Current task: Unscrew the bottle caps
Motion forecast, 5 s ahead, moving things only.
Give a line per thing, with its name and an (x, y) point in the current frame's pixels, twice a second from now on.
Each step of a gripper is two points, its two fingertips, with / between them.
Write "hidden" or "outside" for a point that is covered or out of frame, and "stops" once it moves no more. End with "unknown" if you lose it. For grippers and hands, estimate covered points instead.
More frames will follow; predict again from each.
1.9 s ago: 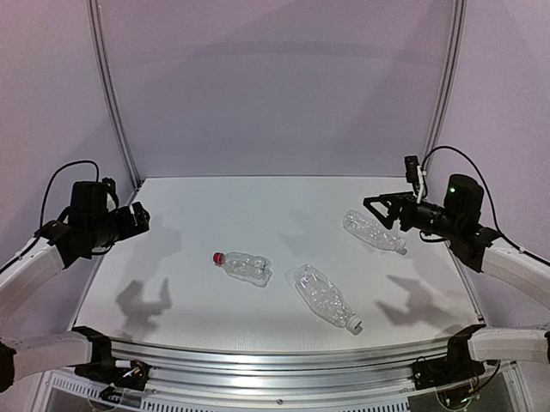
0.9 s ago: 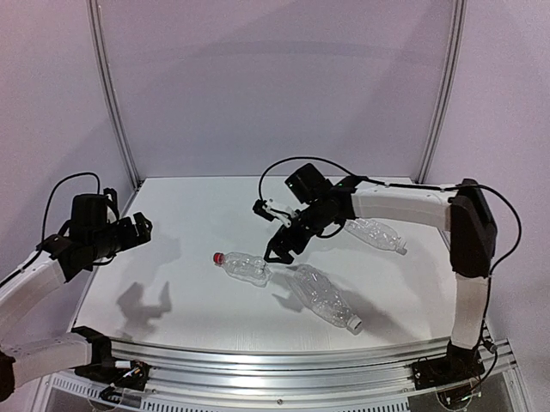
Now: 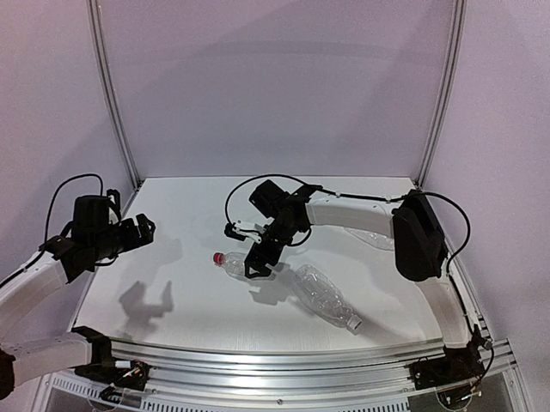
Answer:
clear plastic bottle with red neck ring: (245, 266) (245, 266) (242, 265) (244, 265) (259, 251) (264, 249) (244, 255) (256, 260) (259, 263) (258, 264) (255, 257)
red bottle cap: (218, 258) (218, 258) (216, 256) (219, 254) (236, 232) (241, 224) (219, 228) (231, 228) (234, 230) (233, 230) (234, 222)
left gripper: (155, 225)/(143, 215) (156, 225)/(143, 215) (156, 225)/(144, 215) (158, 225)/(145, 215) (171, 223)/(156, 215) (198, 216)/(193, 213) (218, 210)/(215, 208) (220, 218)/(218, 215) (228, 226)/(225, 221) (235, 230)/(234, 225) (241, 221)/(239, 216)
right gripper: (246, 276)/(253, 262) (245, 280)/(253, 264) (246, 277)/(253, 264) (249, 277)/(256, 264) (263, 267)/(273, 254) (267, 268)/(280, 252) (250, 278)/(262, 258) (262, 288)/(273, 265) (265, 293)/(275, 269) (264, 295)/(274, 270) (253, 286)/(271, 264)

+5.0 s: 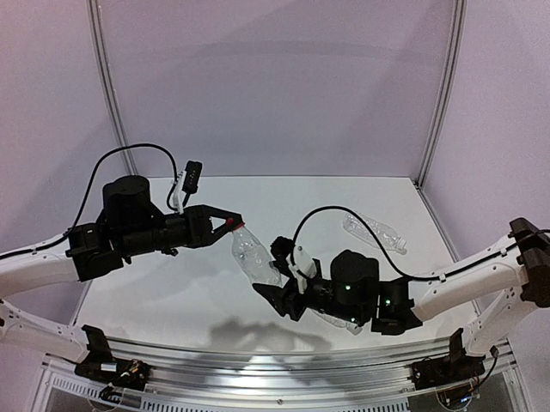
clear plastic bottle with red neck ring: (254, 257) (260, 257) (250, 276) (245, 287) (246, 283) (248, 280) (252, 266) (265, 251) (267, 259) (254, 284) (252, 288)
red bottle cap: (234, 221) (241, 226) (225, 244) (218, 254) (219, 250) (221, 247) (228, 235) (246, 219) (246, 223) (226, 249) (223, 255)
left gripper: (242, 221)/(239, 215) (244, 226)/(240, 221) (219, 228)/(213, 217) (215, 240)/(213, 224) (222, 246)/(223, 231) (228, 244)/(227, 232) (237, 227)/(234, 221) (237, 224)/(233, 219) (221, 227)/(218, 218) (218, 246)/(218, 226) (231, 251)/(231, 237)
right gripper: (253, 285)/(271, 264) (259, 283)/(276, 265) (254, 304)/(266, 279) (251, 316)/(260, 287) (252, 312)/(261, 285) (252, 310)/(262, 283) (252, 293)/(268, 272) (261, 277)/(280, 260) (265, 286)/(282, 266) (259, 314)/(267, 285) (258, 318)/(265, 289)

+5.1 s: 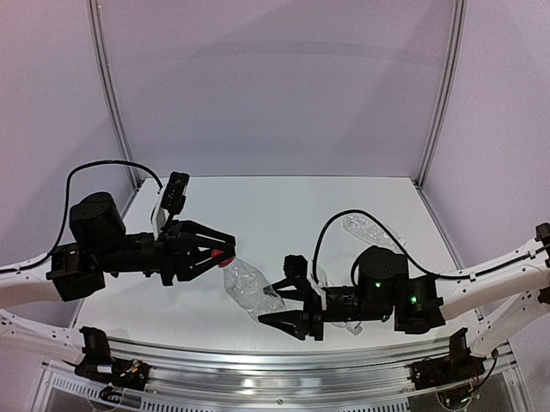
clear plastic bottle with red neck ring: (252, 288) (256, 269) (262, 259) (257, 253) (252, 255) (248, 263) (243, 275) (242, 276) (243, 275) (246, 259) (255, 251)
red bottle cap: (223, 256) (232, 234) (242, 225) (241, 206) (236, 209) (229, 219) (217, 232) (217, 235) (218, 234) (223, 223) (235, 216)
left gripper: (235, 252)/(235, 239) (242, 228)/(240, 222) (235, 223)/(231, 219) (202, 216)/(198, 211) (210, 226)/(203, 216) (213, 230)/(207, 216) (209, 227)/(209, 215) (215, 235)/(218, 222) (219, 234)/(221, 226) (228, 221)/(226, 217) (226, 220)/(221, 216)
right gripper: (258, 318)/(265, 290) (256, 297)/(272, 273) (259, 287)/(277, 267) (255, 284)/(271, 267) (251, 285)/(268, 270) (248, 293)/(264, 276) (247, 307)/(259, 283) (247, 309)/(258, 284) (248, 307)/(259, 282) (246, 288)/(265, 267) (253, 278)/(272, 260)

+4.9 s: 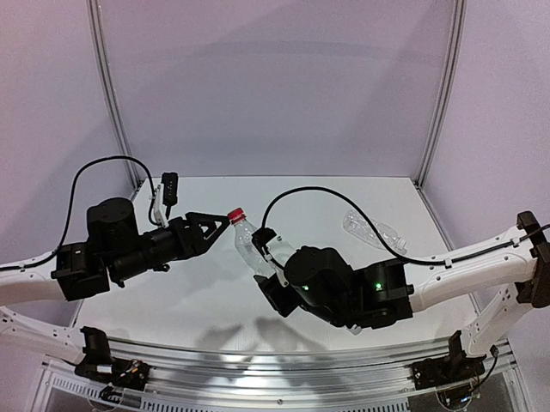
clear plastic bottle with red neck ring: (255, 249) (252, 262) (243, 267) (239, 267) (235, 263) (255, 254) (244, 269) (237, 270) (233, 265) (243, 257) (248, 265)
red bottle cap: (235, 215) (229, 229) (217, 231) (213, 233) (212, 231) (234, 223) (219, 237) (211, 236) (211, 235) (221, 233) (226, 238)
left gripper: (229, 221)/(224, 218) (206, 209)/(202, 204) (221, 229)/(218, 221) (222, 232)/(220, 224) (221, 229)/(218, 223) (225, 224)/(220, 220) (218, 222)/(215, 216) (223, 227)/(221, 221) (221, 225)/(217, 220) (205, 226)/(201, 221) (203, 216)/(200, 212)
right gripper: (253, 276)/(272, 258) (252, 292)/(271, 271) (245, 299)/(261, 276) (242, 298)/(258, 275) (239, 290)/(255, 271) (256, 281)/(273, 263) (247, 298)/(264, 277) (239, 299)/(256, 277) (237, 293)/(253, 273) (250, 282)/(266, 264) (253, 291)/(268, 272)

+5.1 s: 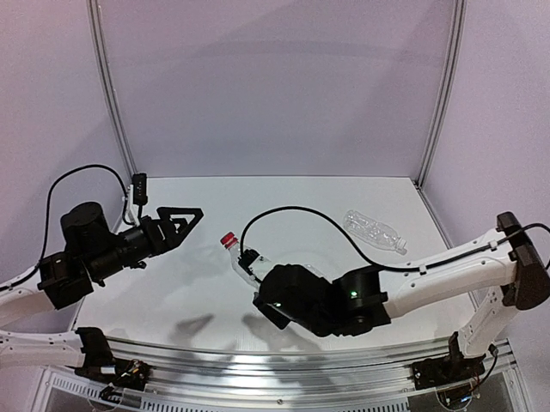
clear plastic bottle with red neck ring: (249, 267) (242, 276) (238, 281) (238, 281) (235, 272) (233, 263) (233, 273) (245, 275) (235, 289) (232, 294) (233, 295)
red bottle cap: (228, 239) (213, 239) (210, 243) (210, 243) (210, 238) (210, 233) (210, 246) (220, 246) (204, 254) (201, 258) (200, 259)
left gripper: (203, 214)/(199, 209) (194, 224)/(193, 212) (210, 231)/(211, 220) (210, 242)/(213, 226) (213, 234)/(213, 223) (215, 226)/(213, 221) (200, 232)/(196, 227) (181, 217)/(177, 213) (195, 245)/(201, 227) (204, 252)/(209, 233) (211, 251)/(214, 236)
right gripper: (254, 294)/(269, 274) (245, 307)/(260, 283) (243, 311)/(256, 287) (243, 312)/(256, 287) (239, 300)/(254, 278) (235, 290)/(252, 271) (238, 299)/(254, 279) (250, 302)/(265, 281) (241, 320)/(251, 294) (240, 325)/(248, 298) (240, 325)/(249, 298)

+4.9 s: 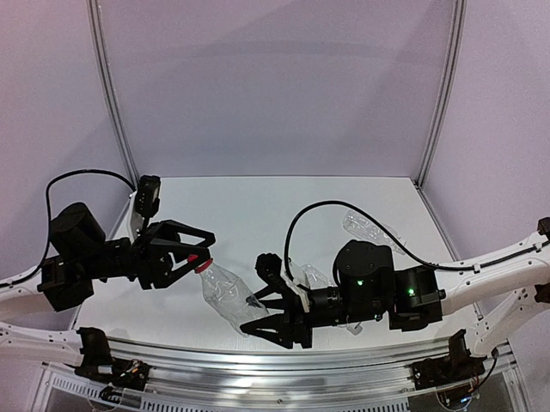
clear plastic bottle with red neck ring: (232, 297) (239, 279) (224, 270) (233, 262) (235, 270) (231, 293) (230, 299) (231, 295) (233, 290) (237, 277) (240, 262)
red bottle cap: (199, 261) (208, 242) (197, 243) (209, 240) (208, 245) (196, 259) (195, 264) (196, 261) (199, 256) (204, 247) (208, 270)
left gripper: (210, 254)/(214, 238) (220, 234)/(217, 225) (206, 231)/(202, 226) (197, 226)/(189, 236) (198, 227)/(189, 232) (198, 241)/(199, 226) (200, 254)/(206, 231) (205, 256)/(209, 232) (211, 248)/(212, 234) (214, 234)/(211, 226) (204, 232)/(201, 227)
right gripper: (240, 327)/(247, 300) (243, 310)/(256, 285) (230, 296)/(245, 277) (241, 288)/(257, 271) (243, 297)/(257, 277) (241, 323)/(252, 296) (241, 328)/(250, 300) (241, 325)/(251, 297) (241, 321)/(253, 294) (242, 307)/(258, 282) (249, 288)/(263, 270)

